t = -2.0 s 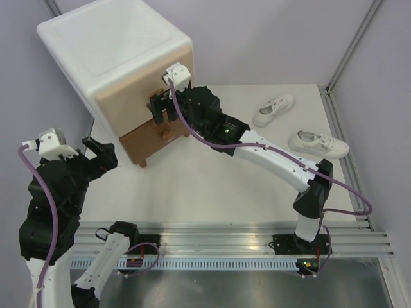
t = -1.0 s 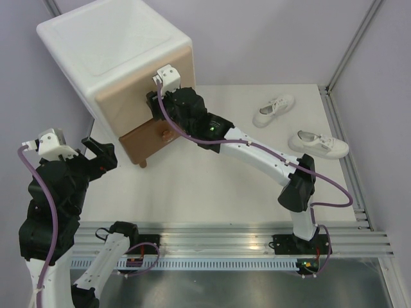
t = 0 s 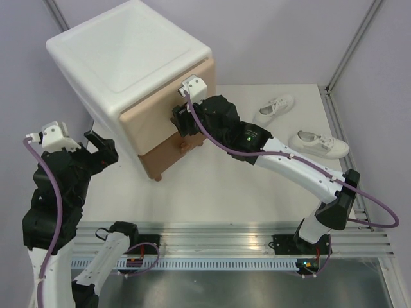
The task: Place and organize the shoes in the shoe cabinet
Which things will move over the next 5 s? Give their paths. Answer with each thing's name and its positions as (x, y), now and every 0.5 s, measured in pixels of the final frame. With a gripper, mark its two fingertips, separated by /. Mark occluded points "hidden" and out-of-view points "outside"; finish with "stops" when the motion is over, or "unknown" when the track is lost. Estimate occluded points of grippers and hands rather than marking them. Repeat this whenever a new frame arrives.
drawer with beige front: (162, 104) (163, 105) (164, 106) (173, 114) (178, 117) (180, 118) (181, 119) (184, 121) (187, 123) (191, 126) (191, 127)
robot's left gripper: (85, 153)/(111, 140) (102, 146)/(127, 137) (105, 143)/(130, 135) (99, 141)/(125, 132) (96, 139)/(122, 130) (78, 130)/(103, 119) (99, 110)/(122, 101) (97, 104)/(119, 93) stops
robot's right gripper: (173, 119)/(185, 109) (173, 119)/(185, 109) (176, 121)/(189, 111) (189, 133)/(201, 122) (197, 141)/(209, 130) (198, 142)/(210, 131) (199, 143)/(211, 133) (200, 148)/(213, 138) (209, 155)/(221, 145) (217, 159)/(229, 149) (216, 163)/(231, 150)

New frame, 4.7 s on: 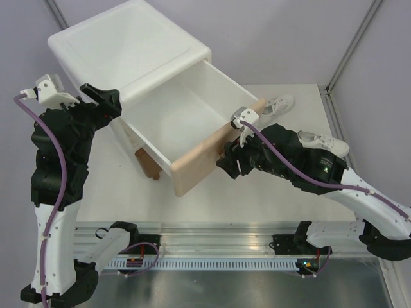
white sneaker: (274, 110) (274, 110) (274, 110) (274, 110) (274, 110) (274, 110) (274, 110) (273, 110) (273, 111) (276, 114) (285, 104)
robot's left gripper: (95, 103)/(116, 91) (94, 105)/(116, 93) (89, 111)/(113, 98) (80, 122)/(106, 110) (70, 140)/(97, 127) (71, 147)/(98, 134) (70, 150)/(98, 136) (75, 150)/(102, 137) (76, 150)/(104, 137) stops
robot's right gripper: (218, 162)/(229, 151) (218, 164)/(235, 149) (241, 142)/(261, 129) (245, 103)/(273, 102) (258, 76)/(283, 81) (272, 76)/(288, 84) (259, 100)/(271, 107) (257, 104)/(265, 109) (265, 109)/(266, 110) (269, 118)/(269, 118) (277, 109)/(277, 109)

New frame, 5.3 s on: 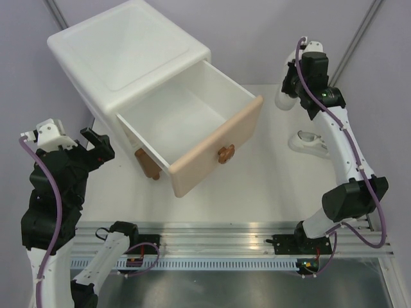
drawer with beige front: (191, 127) (191, 127) (191, 127) (191, 127) (191, 127) (191, 127) (196, 126) (198, 125) (202, 126) stops
white sneaker: (292, 81) (296, 50) (270, 45) (237, 47) (196, 74) (193, 95) (193, 96) (192, 98) (202, 97) (206, 98) (202, 108)
robot's left gripper: (79, 149)/(106, 136) (79, 148)/(106, 136) (80, 147)/(107, 136) (80, 147)/(107, 135) (81, 145)/(108, 133) (85, 140)/(111, 128) (85, 136)/(111, 124) stops
robot's right gripper: (285, 82)/(285, 82) (286, 58)/(286, 58) (267, 57)/(267, 57) (236, 57)/(236, 57) (194, 88)/(194, 88) (194, 106)/(194, 106) (198, 110)/(198, 110) (192, 114)/(192, 114) (205, 106)/(205, 106) (204, 104)/(204, 104) (195, 110)/(195, 110)

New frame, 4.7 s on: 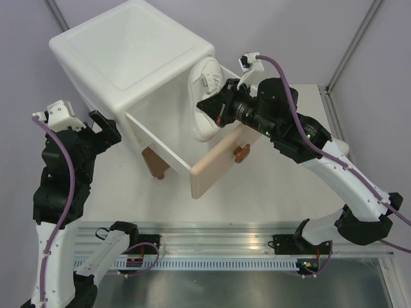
white sneaker: (206, 99) (198, 110) (187, 115) (186, 118) (186, 122) (186, 124) (186, 125) (185, 126) (184, 127) stops
robot's left gripper: (86, 133)/(113, 121) (86, 133)/(113, 121) (86, 134)/(113, 123) (81, 137)/(109, 126) (77, 138)/(105, 127) (77, 137)/(106, 128) (77, 137)/(106, 128) (77, 135)/(107, 127) (77, 135)/(107, 127) (74, 135)/(104, 127) (71, 134)/(102, 126)
robot's right gripper: (199, 103)/(199, 103) (189, 110)/(189, 110) (184, 123)/(184, 123) (182, 128)/(182, 128) (188, 131)/(188, 131) (186, 134)/(186, 134) (186, 135)/(186, 135) (185, 136)/(185, 136) (184, 136)/(184, 135) (180, 137)/(183, 134) (173, 143)/(182, 130)

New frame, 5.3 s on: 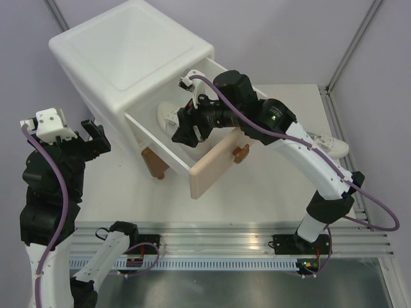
white sneaker: (318, 144) (318, 144) (318, 144) (318, 144) (318, 144) (318, 144) (318, 144) (318, 144) (322, 136) (328, 109) (333, 74)
robot's left gripper: (68, 135)/(100, 126) (66, 135)/(97, 126) (60, 135)/(93, 125) (64, 134)/(97, 126) (59, 142)/(92, 134) (66, 152)/(98, 145) (72, 165)/(101, 156) (72, 165)/(101, 156) (73, 162)/(102, 152) (74, 155)/(104, 146) (75, 154)/(105, 145)
robot's right gripper: (173, 139)/(183, 124) (181, 126)/(192, 108) (237, 71)/(265, 65) (280, 55)/(306, 65) (313, 91)/(330, 107) (315, 117)/(322, 133) (304, 129)/(308, 142) (307, 134)/(308, 141) (310, 138)/(310, 138) (316, 118)/(316, 118) (320, 80)/(320, 80)

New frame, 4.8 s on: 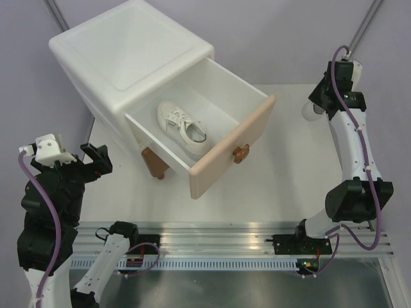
white sneaker: (331, 92) (333, 49) (301, 32) (253, 37) (218, 63) (208, 91) (208, 95) (209, 103) (209, 107) (208, 110) (207, 111)
robot's left gripper: (74, 154)/(104, 146) (77, 151)/(106, 143) (77, 148)/(106, 140) (77, 147)/(106, 139) (78, 145)/(107, 137) (76, 138)/(107, 130) (70, 134)/(101, 125) (60, 128)/(91, 117) (58, 126)/(89, 114) (62, 121)/(93, 111) (69, 115)/(100, 106)
robot's right gripper: (317, 97)/(317, 97) (314, 62)/(314, 62) (288, 47)/(288, 47) (246, 58)/(246, 58) (208, 95)/(208, 95) (214, 114)/(214, 114) (216, 118)/(216, 118) (217, 125)/(217, 125) (218, 127)/(218, 127) (217, 132)/(217, 132) (215, 129)/(215, 129)

